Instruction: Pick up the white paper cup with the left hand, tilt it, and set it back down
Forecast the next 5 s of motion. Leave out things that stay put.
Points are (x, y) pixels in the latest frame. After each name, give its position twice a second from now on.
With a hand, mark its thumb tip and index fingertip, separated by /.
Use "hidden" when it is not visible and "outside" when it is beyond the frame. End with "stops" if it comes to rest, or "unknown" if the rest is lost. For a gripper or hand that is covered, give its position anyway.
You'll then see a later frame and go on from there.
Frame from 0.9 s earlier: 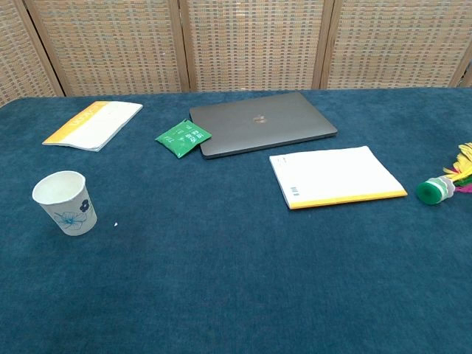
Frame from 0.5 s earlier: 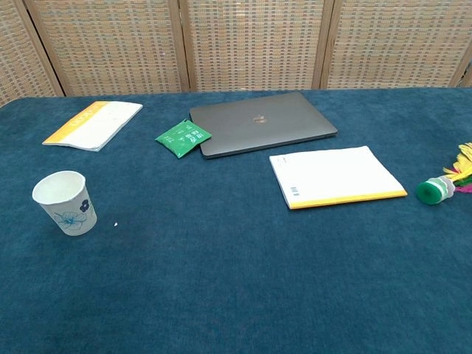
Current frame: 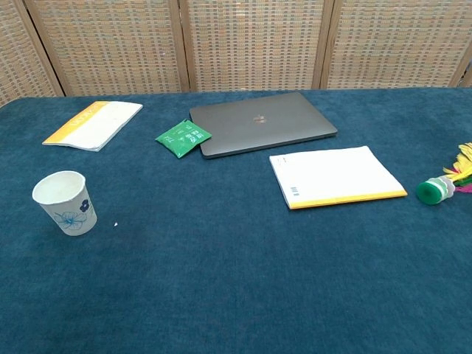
white floral paper cup: (66, 204) (66, 204) (66, 204) (66, 204) (63, 206) (105, 172) (114, 189) (91, 201) (91, 204) (90, 206) (93, 198)
left robot hand: outside outside (13, 198)/(59, 128) (43, 213)/(85, 156) (60, 215)/(80, 188) (101, 181)/(113, 151) (110, 199)/(121, 171) (78, 214)/(100, 167) (87, 213)/(111, 166) (103, 225)/(123, 187) (111, 209)/(124, 178)

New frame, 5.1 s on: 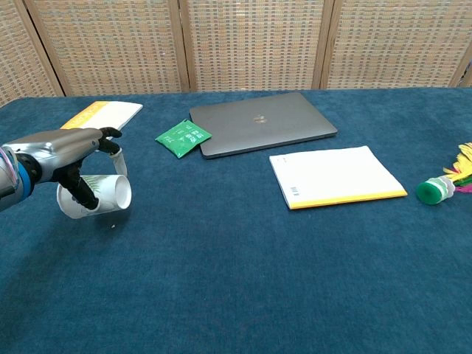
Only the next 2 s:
white floral paper cup: (94, 196) (113, 181) (108, 206) (90, 209) (89, 209)
left robot hand: (112, 206)/(125, 176) (128, 179)/(131, 150) (110, 208)/(118, 175) (67, 209)/(80, 150) (38, 181)/(35, 94)

